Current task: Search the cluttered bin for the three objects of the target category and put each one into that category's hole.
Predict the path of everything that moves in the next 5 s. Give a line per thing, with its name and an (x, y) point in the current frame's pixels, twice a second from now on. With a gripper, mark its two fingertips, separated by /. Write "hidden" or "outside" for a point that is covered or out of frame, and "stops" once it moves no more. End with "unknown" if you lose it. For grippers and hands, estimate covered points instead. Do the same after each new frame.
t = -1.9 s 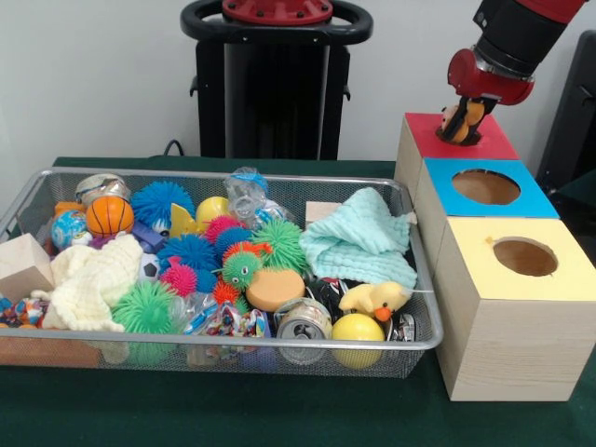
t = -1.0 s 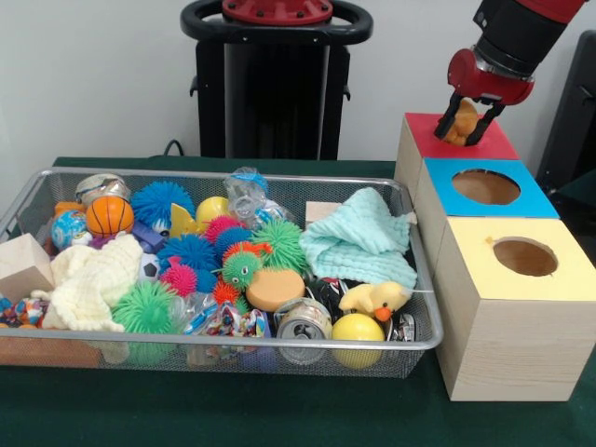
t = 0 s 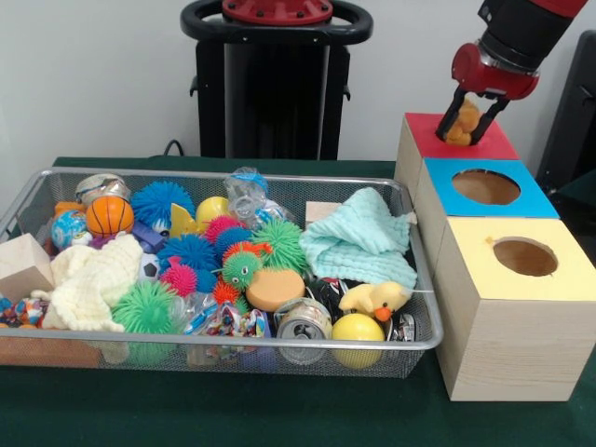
gripper: (465, 134)/(442, 131) (478, 111)/(454, 107) (487, 98)/(460, 94) (477, 107)/(448, 102) (426, 159)/(393, 153) (381, 178)/(350, 172) (379, 182)/(348, 178) (367, 187)/(336, 182) (336, 186)/(304, 181) (335, 184)/(303, 179) (333, 205)/(301, 201)

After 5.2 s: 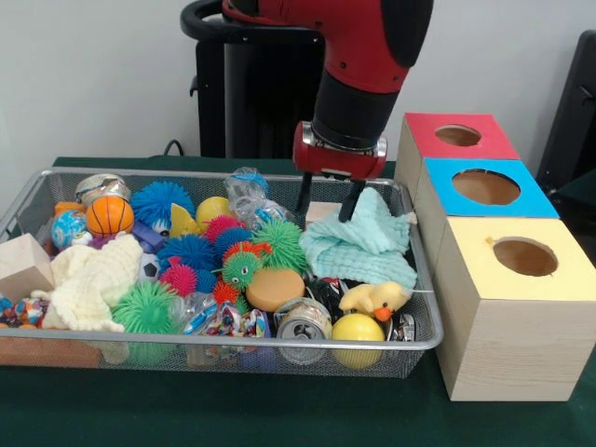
gripper: (333, 211)/(301, 207) (334, 242)/(302, 238) (345, 240)/(313, 237) (355, 231)/(322, 227) (354, 240)/(318, 236) (357, 249)/(321, 245) (360, 265)/(324, 262) (364, 283)/(327, 281) (384, 286)/(347, 284) (401, 284)/(365, 282) (403, 287)/(367, 286)

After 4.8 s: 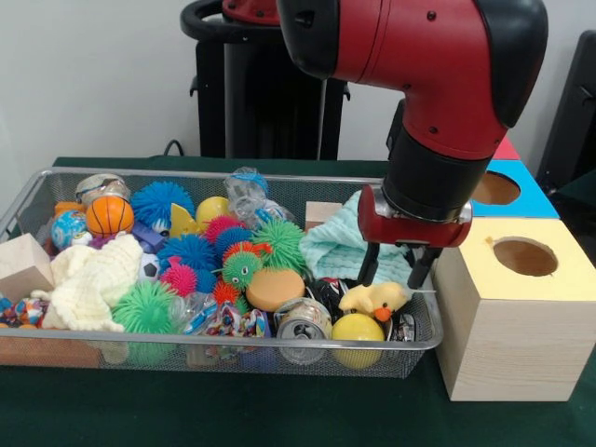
yellow plush duck: (375, 300) (375, 300) (375, 300) (370, 300) (368, 295) (378, 281) (382, 275) (381, 276) (381, 276) (380, 275) (386, 270)
gripper: (401, 285)/(365, 284) (405, 288)/(369, 287) (404, 297)/(368, 296) (385, 319)/(349, 318) (376, 313)/(340, 312) (393, 289)/(359, 289) (398, 283)/(365, 283) (382, 283)/(382, 283) (382, 283)/(382, 283) (382, 283)/(382, 283) (386, 253)/(386, 253)

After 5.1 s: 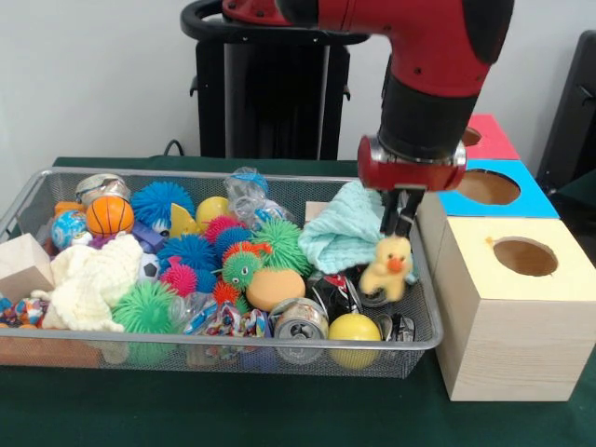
yellow plush duck: (388, 268) (386, 238) (378, 221) (388, 199) (417, 160) (427, 126) (422, 103) (414, 86) (415, 77) (424, 71) (438, 70)
gripper: (388, 240)/(388, 240) (390, 198)/(390, 198) (375, 189)/(375, 189) (381, 169)/(381, 169) (426, 123)/(426, 123) (430, 82)/(430, 82) (422, 57)/(422, 57) (415, 43)/(415, 43) (412, 35)/(412, 35) (427, 30)/(427, 30) (441, 30)/(441, 30)

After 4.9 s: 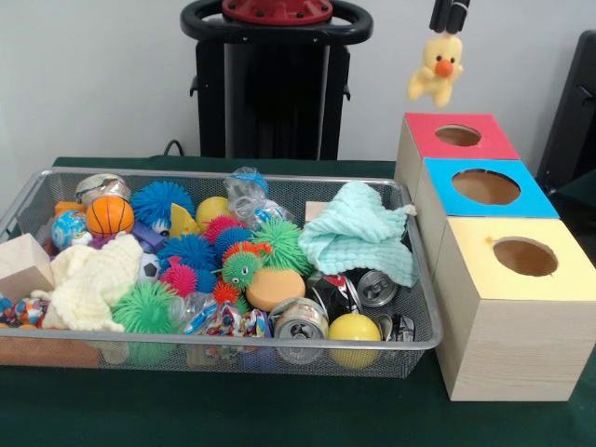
yellow plush duck: (438, 70) (441, 70) (445, 73) (436, 99) (435, 113) (448, 110) (441, 100) (435, 91) (442, 92) (449, 97) (452, 104)
gripper: (440, 30)/(440, 30) (443, 30)/(443, 30) (448, 33)/(448, 33) (439, 62)/(439, 62) (440, 75)/(440, 75) (453, 71)/(453, 71) (446, 59)/(446, 59) (437, 55)/(437, 55) (447, 55)/(447, 55) (456, 64)/(456, 64) (457, 72)/(457, 72)

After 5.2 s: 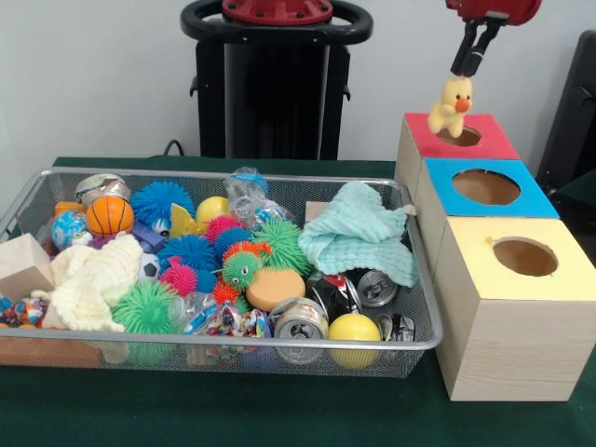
yellow plush duck: (452, 107) (454, 108) (455, 104) (449, 111) (444, 116) (446, 114) (454, 113) (452, 116) (452, 120) (452, 122) (453, 125)
gripper: (457, 73)/(457, 73) (460, 75)/(460, 75) (461, 70)/(461, 70) (456, 79)/(456, 79) (447, 87)/(447, 87) (449, 83)/(449, 83) (459, 81)/(459, 81) (450, 86)/(450, 86) (443, 92)/(443, 92) (445, 97)/(445, 97) (452, 101)/(452, 101)

